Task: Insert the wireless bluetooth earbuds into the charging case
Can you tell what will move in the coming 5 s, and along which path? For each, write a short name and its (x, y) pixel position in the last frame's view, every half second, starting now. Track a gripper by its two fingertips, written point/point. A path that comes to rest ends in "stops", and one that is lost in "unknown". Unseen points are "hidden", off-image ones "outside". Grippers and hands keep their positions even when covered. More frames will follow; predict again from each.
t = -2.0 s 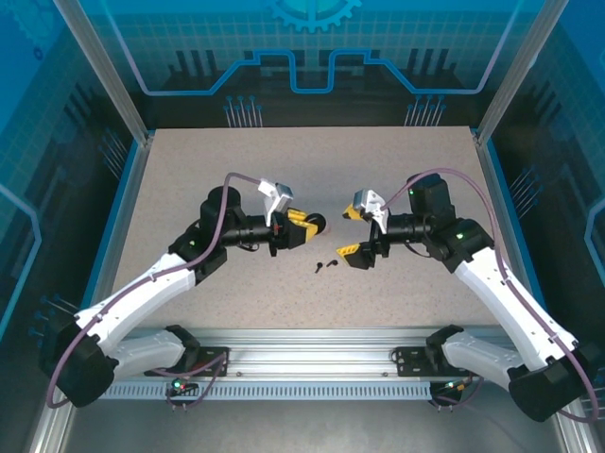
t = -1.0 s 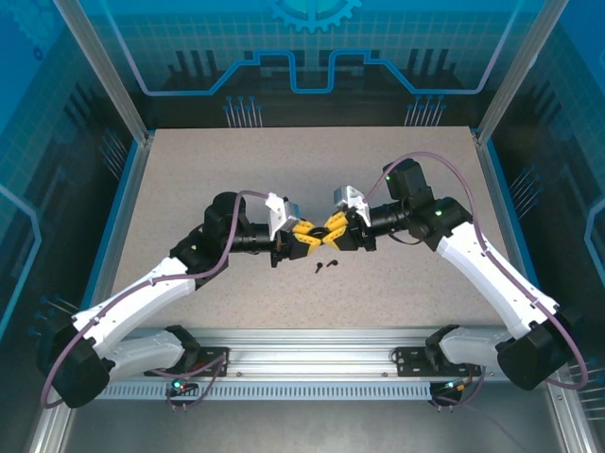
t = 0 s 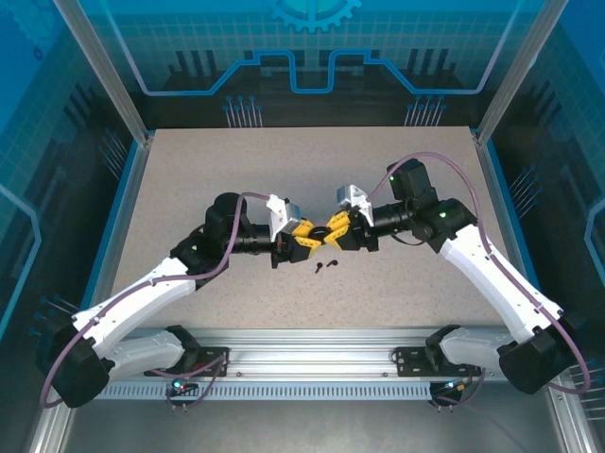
black charging case: (319, 233) (319, 233) (319, 234) (320, 235) (320, 235) (320, 233) (318, 232) (307, 228) (297, 226) stops
robot's left gripper: (318, 233)/(320, 244) (319, 235)/(321, 245) (319, 236)/(321, 245) (319, 237)/(321, 243) (322, 240)/(323, 246) (321, 238)/(323, 244) (322, 239)/(323, 245) (308, 239)/(311, 245) (299, 230)/(302, 237) stops
robot's right gripper: (327, 238)/(327, 232) (326, 238)/(326, 231) (325, 240)/(325, 233) (326, 246)/(327, 226) (325, 244)/(329, 218) (326, 236)/(332, 212) (331, 226)/(339, 202) (347, 217)/(362, 205) (337, 256)/(355, 255) (326, 267)/(343, 266) (321, 264)/(338, 263)

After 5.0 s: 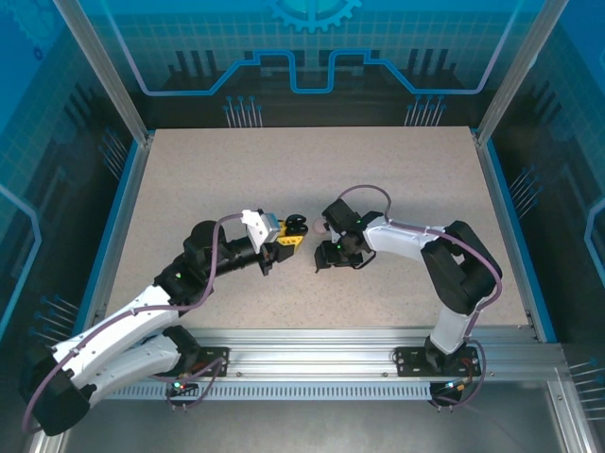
black earbud: hidden hidden hidden (327, 260) (336, 263) (336, 263) (336, 263) (336, 263) (339, 260) (342, 256) (344, 244)
robot's right gripper: (321, 264)/(338, 263) (317, 260)/(333, 259) (322, 259)/(333, 258) (328, 256)/(332, 256) (337, 259)/(342, 258) (335, 257)/(346, 256) (331, 261)/(341, 259) (332, 262)/(340, 260) (333, 262)/(338, 261) (339, 254)/(343, 254) (349, 219)/(355, 217)

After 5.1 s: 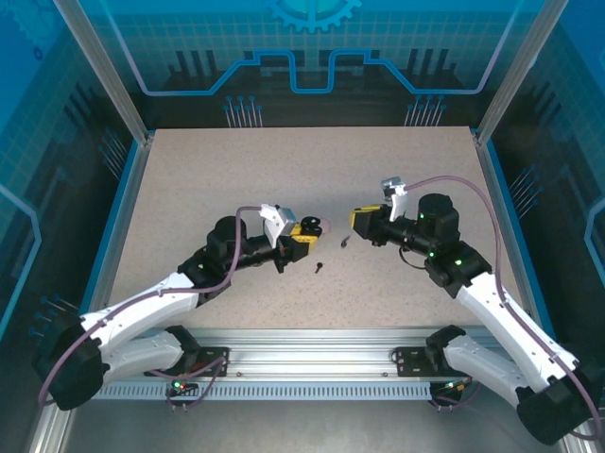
black charging case: (311, 227) (312, 226) (302, 222) (289, 217) (285, 217) stops
black earbud: (345, 242) (312, 297) (305, 309) stops
robot's left gripper: (312, 233)/(315, 238) (315, 233)/(318, 238) (304, 225)/(308, 230) (289, 221)/(294, 226) (288, 223)/(292, 229) stops
robot's right gripper: (351, 214)/(356, 211) (351, 216)/(358, 214) (341, 249)/(353, 244) (316, 264)/(330, 260) (314, 262)/(327, 260) (314, 266)/(323, 264) (317, 266)/(322, 265) (322, 273)/(331, 269) (325, 275)/(333, 272) (323, 275)/(330, 271) (317, 275)/(324, 272)

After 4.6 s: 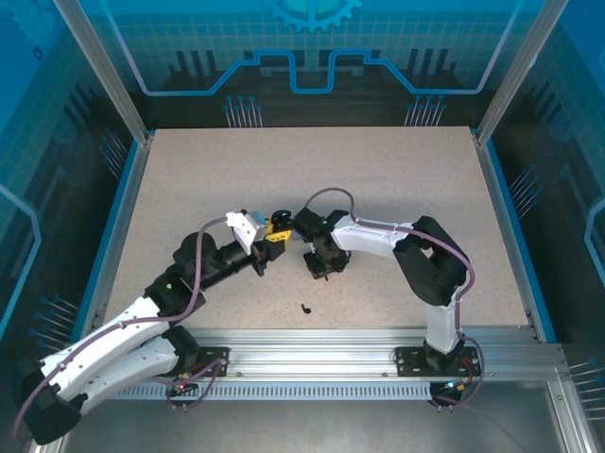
black charging case: (283, 221) (282, 221) (281, 222) (285, 222) (305, 224) (315, 223) (320, 221) (320, 221) (321, 221) (320, 219) (310, 215)
black earbud: (325, 276) (323, 276) (322, 277) hidden hidden hidden hidden hidden hidden hidden (314, 218)
robot's left gripper: (285, 226)/(289, 232) (285, 226)/(289, 232) (283, 227)/(288, 232) (285, 227)/(289, 232) (307, 229)/(311, 233) (325, 227)/(328, 232) (325, 227)/(329, 232) (325, 226)/(329, 232) (325, 228)/(328, 233) (325, 226)/(329, 232) (312, 219)/(316, 225)
robot's right gripper: (320, 274)/(327, 271) (317, 275)/(324, 272) (317, 276)/(323, 273) (329, 261)/(334, 260) (346, 210)/(351, 208) (325, 213)/(330, 210) (318, 216)/(323, 213) (319, 215)/(324, 212) (317, 220)/(322, 216) (314, 219)/(325, 212) (344, 222)/(375, 209)

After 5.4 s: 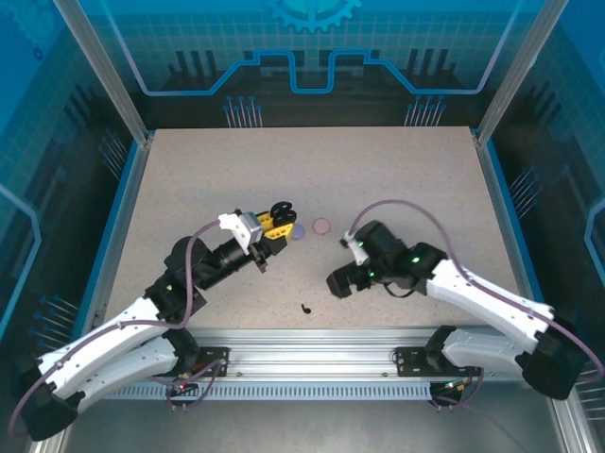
black earbud: (305, 309) (305, 309) hidden hidden hidden (319, 291) hidden hidden hidden hidden hidden
robot's left gripper: (287, 218)/(291, 224) (279, 215)/(284, 221) (278, 216)/(283, 222) (280, 217)/(285, 222) (280, 217)/(285, 223) (278, 216)/(283, 222) stops
robot's right gripper: (333, 282)/(361, 267) (307, 318)/(325, 289) (301, 315)/(317, 285) (314, 301)/(334, 274) (322, 288)/(345, 265) (319, 289)/(339, 279) (314, 303)/(328, 298) (306, 296)/(320, 291) (306, 293)/(320, 288) (304, 283)/(317, 278) (305, 265)/(321, 257)

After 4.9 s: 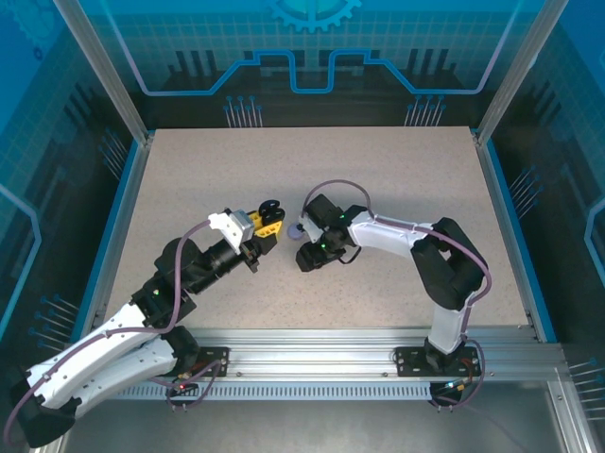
robot's right gripper: (304, 266)/(318, 260) (316, 263)/(328, 259) (317, 268)/(327, 265) (308, 265)/(319, 262) (308, 265)/(318, 263) (301, 263)/(310, 261) (301, 269)/(310, 265) stops

